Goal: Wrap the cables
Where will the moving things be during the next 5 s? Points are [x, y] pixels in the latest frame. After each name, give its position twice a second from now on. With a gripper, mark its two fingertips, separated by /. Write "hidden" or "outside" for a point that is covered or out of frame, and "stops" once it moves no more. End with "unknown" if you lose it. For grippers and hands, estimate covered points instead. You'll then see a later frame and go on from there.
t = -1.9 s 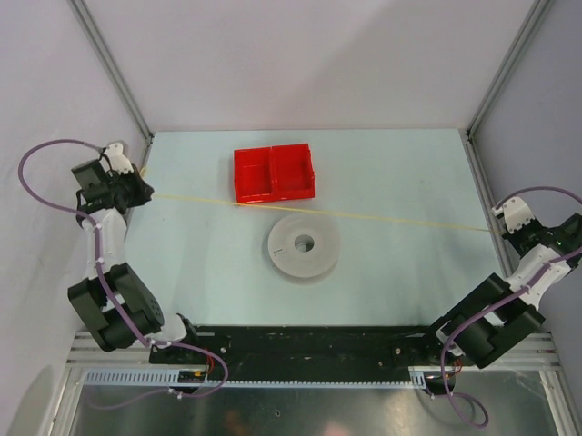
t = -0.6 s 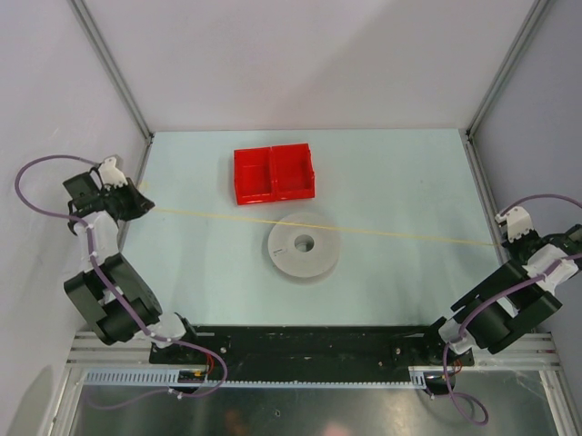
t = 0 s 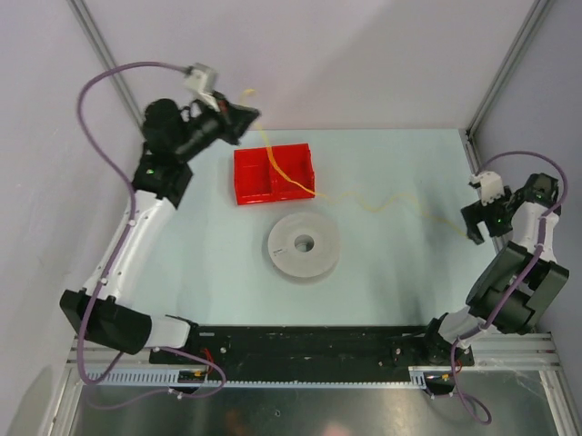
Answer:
thin yellow cable: [341, 198] [359, 206] [364, 213] [362, 213] [366, 215] [370, 221] [374, 233] [373, 239] [370, 239] [368, 232] [366, 228]
robot's left gripper: [258, 111]/[258, 111] [324, 149]/[324, 149] [340, 161]/[340, 161] [341, 164]/[341, 164] [342, 159]/[344, 162] [262, 191]/[279, 200] [256, 237]/[272, 246] [312, 210]/[320, 228] [335, 219]/[341, 229] [340, 217]/[340, 217] [328, 202]/[328, 202]
robot's right gripper: [469, 235]/[495, 221] [403, 209]/[423, 185] [335, 191]/[345, 165] [330, 174]/[334, 166] [328, 173]/[328, 173] [368, 177]/[368, 177] [393, 211]/[393, 211] [363, 223]/[363, 223] [353, 229]/[353, 229] [355, 226]/[364, 206] [345, 212]/[352, 192]

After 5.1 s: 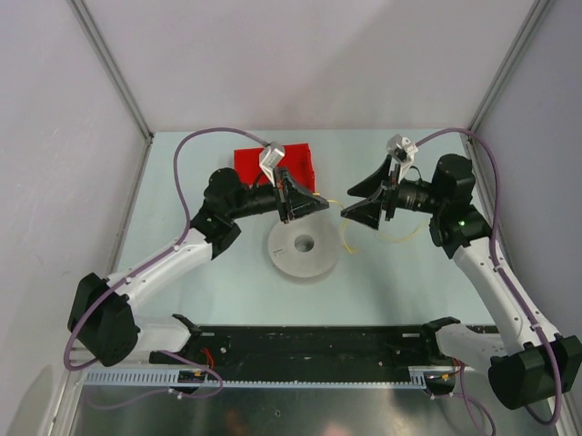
thin yellow cable: [366, 227] [372, 223] [377, 228] [380, 232] [380, 233] [378, 232] [371, 241] [360, 243] [361, 244] [368, 248] [371, 254]
white perforated spool: [304, 245] [304, 245] [304, 245] [304, 245] [305, 245] [308, 260] [299, 256] [293, 253] [287, 256] [281, 261] [279, 263]
robot's left gripper: [328, 203]/[328, 203] [328, 201]/[328, 201] [279, 197]/[290, 207] [262, 235]/[279, 235] [280, 244]/[285, 243] [291, 262]/[291, 262] [284, 266]/[284, 266] [280, 249]/[282, 270] [272, 238]/[277, 260] [255, 231]/[263, 248] [271, 247]/[271, 248]
robot's right gripper: [341, 212]/[347, 192] [337, 196]/[338, 193] [365, 190]/[365, 190] [397, 207]/[397, 207] [399, 212]/[399, 212] [384, 206]/[384, 206] [356, 227]/[356, 227] [334, 228]/[334, 228] [329, 214]/[329, 214] [318, 233]/[318, 233] [314, 253]/[314, 253]

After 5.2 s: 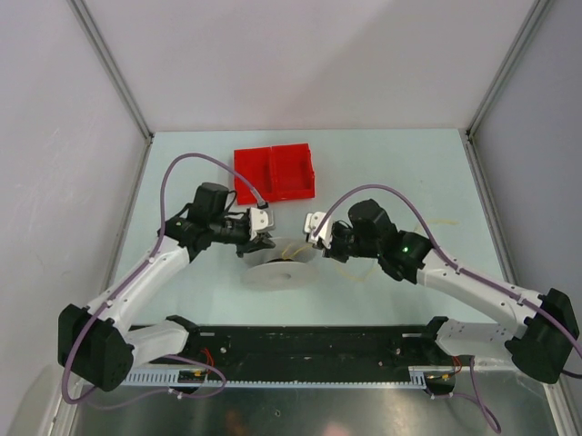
thin yellow cable: [371, 257] [371, 254] [369, 250] [369, 248] [368, 246] [366, 250] [357, 256] [344, 235] [336, 232] [327, 225] [316, 214]
white perforated spool: [280, 263] [283, 262] [282, 263] [279, 263] [277, 263] [278, 264] [277, 252] [277, 217] [277, 207] [270, 188] [245, 151]
robot's left gripper: [275, 243]/[275, 245] [274, 227]/[277, 251] [279, 232]/[282, 254] [282, 244]/[283, 255] [282, 244]/[284, 255] [283, 249]/[283, 249] [277, 238]/[277, 238] [272, 193]/[272, 193] [269, 183]/[269, 183] [268, 178]/[268, 178] [223, 130]/[223, 130]
robot's right gripper: [314, 245]/[314, 245] [312, 237]/[312, 237] [309, 241]/[309, 241] [308, 242]/[308, 242] [305, 245]/[305, 245] [306, 243]/[306, 243] [326, 249]/[339, 217] [366, 228]/[384, 200] [382, 224]/[393, 201] [380, 252]/[384, 234] [375, 241]/[375, 241]

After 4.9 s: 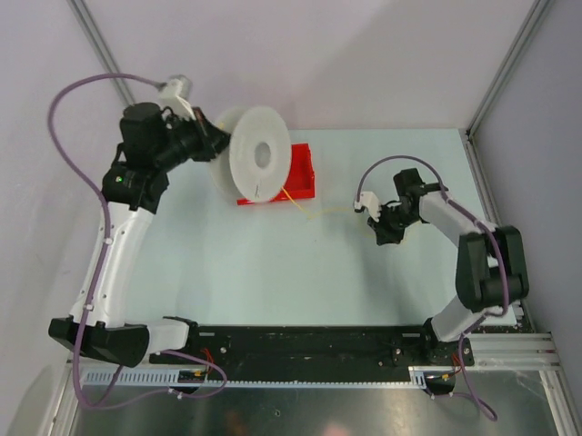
thin yellow cable: [317, 214] [303, 209] [300, 198] [291, 157] [318, 139] [349, 138] [359, 163] [344, 178] [310, 183] [283, 193] [277, 212]
white perforated spool: [251, 154] [200, 122] [226, 176] [238, 201] [250, 220] [264, 242] [270, 243] [263, 199] [237, 147] [216, 140] [239, 176]
robot's left gripper: [231, 136]/[231, 136] [175, 116]/[175, 116] [207, 165]/[207, 165] [227, 185]/[227, 185] [243, 203]/[243, 203] [258, 226]/[258, 226] [267, 232]/[267, 232] [252, 179]/[252, 179] [204, 128]/[204, 128] [185, 134]/[185, 134] [221, 167]/[221, 167]
robot's right gripper: [377, 243]/[377, 243] [351, 252]/[351, 252] [354, 188]/[354, 188] [344, 127]/[344, 127] [368, 77]/[368, 77] [420, 48]/[420, 48] [437, 98]/[437, 98] [418, 159]/[418, 159] [377, 212]/[377, 212] [344, 253]/[344, 253] [317, 233]/[317, 233]

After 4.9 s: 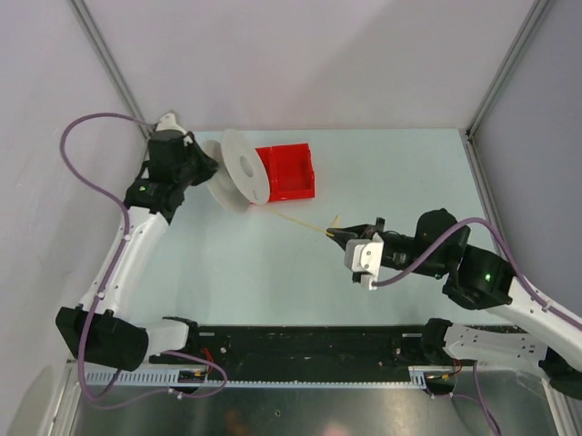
thin yellow cable: [277, 213] [277, 203] [292, 176] [307, 164] [308, 164] [311, 188] [299, 143] [255, 155] hidden hidden hidden
white perforated spool: [236, 171] [257, 202] [276, 215] [274, 200] [267, 173] [259, 143] [244, 119] [241, 106] [243, 104] [262, 114] [289, 129]
robot's left gripper: [213, 162]/[213, 162] [245, 184]/[245, 184] [266, 198]/[266, 198] [264, 192]/[264, 192] [249, 155]/[249, 155] [235, 125]/[235, 125] [218, 108]/[218, 108] [210, 100]/[210, 100] [212, 99]/[212, 99] [224, 103]/[224, 103] [261, 116]/[261, 116]
robot's right gripper: [326, 232]/[326, 232] [277, 222]/[277, 222] [308, 119]/[308, 119] [344, 119]/[344, 119] [348, 162]/[350, 157] [350, 190]/[364, 162] [342, 211]/[356, 183] [329, 197]/[349, 173] [296, 202]/[314, 175] [279, 203]/[296, 175] [277, 204]/[292, 175]

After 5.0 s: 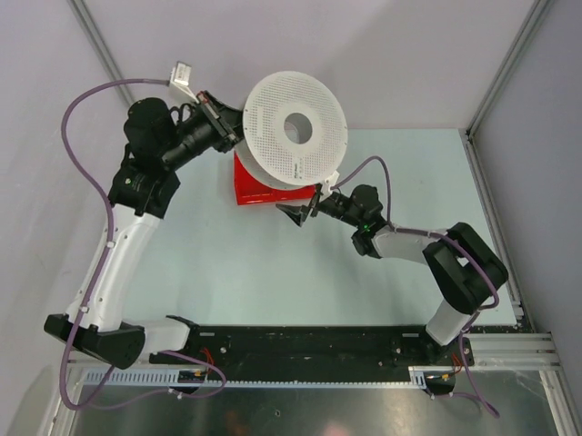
thin yellow cable: hidden hidden hidden hidden hidden [340, 180] [345, 176] [321, 165] [302, 181] [294, 215] [279, 240]
white perforated spool: [292, 131] [309, 144] [316, 151] [326, 161] [325, 189] [307, 262] [291, 245] [260, 168] [239, 139] [259, 161] [271, 199]
robot's left gripper: [266, 119]/[266, 119] [286, 127]/[286, 127] [293, 132]/[293, 132] [305, 140]/[305, 140] [316, 176]/[316, 176] [302, 247]/[302, 247] [283, 226]/[283, 226] [235, 150]/[235, 150] [206, 132]/[206, 132] [240, 154]/[240, 154] [256, 185]/[256, 185]
robot's right gripper: [277, 204]/[292, 175] [291, 223]/[303, 195] [306, 216]/[322, 188] [315, 198]/[330, 178] [332, 179]/[332, 179] [380, 109]/[380, 109] [409, 118]/[409, 118] [386, 174]/[386, 174] [351, 235]/[351, 235] [322, 257]/[322, 257] [305, 230]/[305, 230]

